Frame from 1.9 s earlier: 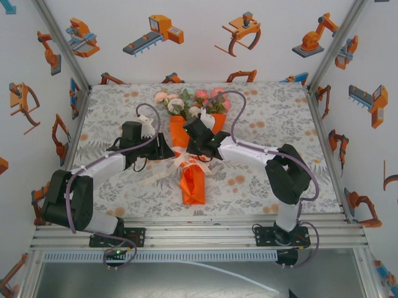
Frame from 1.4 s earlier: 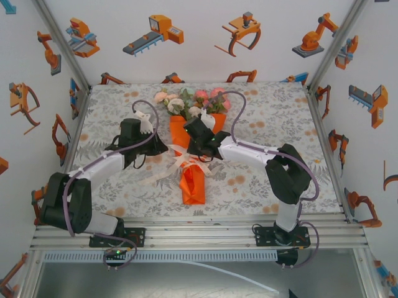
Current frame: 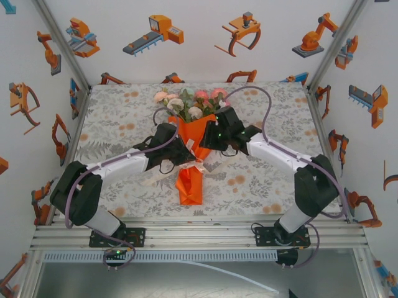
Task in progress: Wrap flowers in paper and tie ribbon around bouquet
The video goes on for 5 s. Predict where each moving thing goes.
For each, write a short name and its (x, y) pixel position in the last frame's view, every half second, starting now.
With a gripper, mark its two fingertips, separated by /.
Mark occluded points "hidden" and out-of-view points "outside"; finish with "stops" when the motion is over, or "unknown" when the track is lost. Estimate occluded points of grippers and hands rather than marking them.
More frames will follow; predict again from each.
robot's right gripper: (202, 136)/(211, 138) (199, 151)/(199, 151) (194, 146)/(194, 146) (192, 149)/(195, 150) (206, 147)/(210, 149) (207, 153)/(212, 155) (213, 157)/(215, 158) (201, 152)/(203, 153) (196, 151)/(199, 153) (193, 150)/(197, 152) (195, 148)/(198, 149)

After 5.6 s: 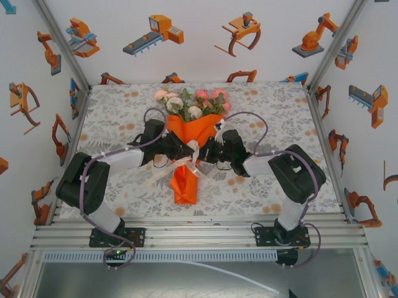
robot's left gripper: (186, 147)/(189, 144) (187, 144)/(191, 140) (182, 132)/(188, 130) (196, 148)/(201, 147) (197, 155)/(198, 155) (190, 148)/(190, 148) (190, 149)/(190, 149) (190, 149)/(190, 149) (191, 150)/(191, 150) (193, 148)/(193, 148) (191, 146)/(191, 146)
robot's right gripper: (196, 147)/(196, 147) (197, 144)/(197, 144) (198, 152)/(198, 152) (199, 155)/(199, 155) (198, 152)/(198, 152) (203, 163)/(203, 163) (209, 161)/(212, 162) (210, 151)/(214, 153) (213, 147)/(220, 149) (207, 150)/(213, 152) (211, 154)/(211, 154)

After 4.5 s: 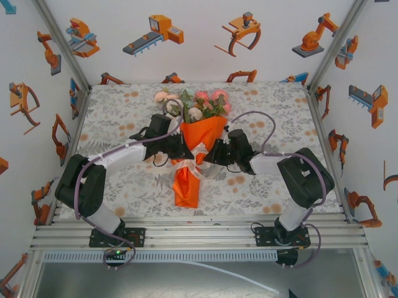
cream ribbon: (192, 163) (193, 162) (195, 161) (195, 161) (194, 161) (192, 160) (190, 162) (188, 163) (185, 162) (192, 157) (205, 160)
robot's left gripper: (193, 148)/(193, 148) (191, 146)/(191, 146) (188, 145)/(193, 144) (179, 138)/(187, 137) (182, 138)/(191, 140) (180, 136)/(190, 139) (181, 135)/(192, 140) (166, 129)/(177, 133) (164, 131)/(175, 135) (159, 137)/(172, 139) (176, 139)/(187, 141)
robot's right gripper: (207, 150)/(213, 152) (211, 153)/(211, 153) (218, 148)/(218, 148) (222, 143)/(222, 143) (218, 136)/(218, 136) (210, 128)/(210, 128) (202, 132)/(202, 132) (196, 134)/(196, 134) (184, 130)/(184, 130) (208, 118)/(209, 118) (235, 135)/(240, 136)

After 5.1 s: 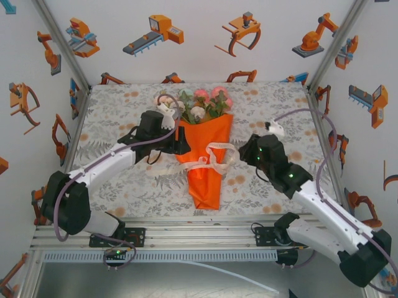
flower bouquet in orange paper: (201, 137) (201, 138) (200, 139) (200, 140) (200, 140) (200, 140) (191, 139) (189, 137) (191, 141) stops
cream ribbon: (208, 161) (206, 164) (204, 167) (201, 169) (199, 169) (197, 169) (198, 166) (199, 168) (201, 172) (197, 173) (195, 173)
robot's left gripper: (180, 137)/(190, 139) (182, 143)/(192, 147) (162, 155)/(171, 153) (164, 166)/(170, 155) (169, 171)/(171, 165) (158, 160)/(158, 160) (117, 163)/(117, 163) (98, 172)/(98, 172) (93, 178)/(93, 178) (97, 156)/(104, 144) (139, 146)/(153, 155)
robot's right gripper: (245, 140)/(254, 143) (229, 154)/(245, 154) (234, 159)/(249, 160) (242, 165)/(246, 167) (244, 164)/(244, 164) (252, 161)/(252, 161) (291, 159)/(291, 159) (318, 164)/(318, 164) (329, 175)/(329, 175) (316, 148)/(317, 161) (213, 170)/(228, 164)

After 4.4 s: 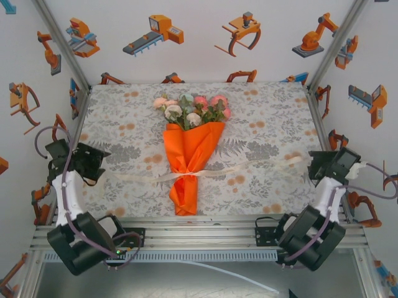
cream ribbon: (198, 173) (195, 173) (193, 174) (192, 173) (192, 172) (191, 171) (187, 170) (186, 170) (185, 170) (186, 170) (189, 169)
robot's left gripper: (95, 165)/(99, 151) (137, 144)/(152, 152) (141, 149)/(155, 162) (153, 164)/(163, 180) (162, 168)/(167, 177) (164, 156)/(164, 156) (166, 145)/(166, 145) stops
robot's right gripper: (321, 154)/(320, 166) (220, 161)/(235, 158) (206, 176)/(217, 163) (208, 168)/(208, 168) (205, 160)/(205, 160) (206, 165)/(216, 157) (211, 170)/(227, 160) (215, 164)/(215, 164) (202, 180)/(209, 167) (205, 171)/(212, 162) (225, 156)/(226, 156)

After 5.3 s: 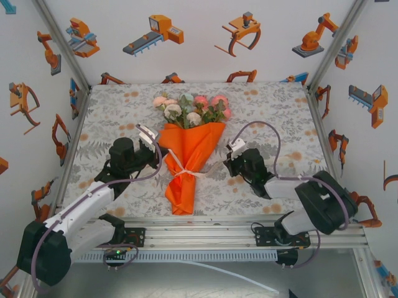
cream ribbon: (191, 169) (192, 161) (189, 164) (185, 167) (182, 168) (180, 167) (179, 167) stops
robot's left gripper: (168, 144)/(168, 144) (168, 148)/(168, 148) (180, 154)/(180, 154) (178, 150)/(178, 150) (179, 150)/(179, 150) (178, 142)/(178, 142) (164, 137)/(170, 139) (155, 147)/(163, 144) (169, 144)/(178, 149) (166, 145)/(175, 149) (165, 148)/(165, 148)
robot's right gripper: (224, 155)/(224, 155) (190, 131)/(190, 131) (159, 137)/(163, 138) (190, 137)/(195, 137) (181, 151)/(186, 147) (179, 145)/(179, 145) (183, 144)/(183, 144) (185, 148)/(185, 148) stops

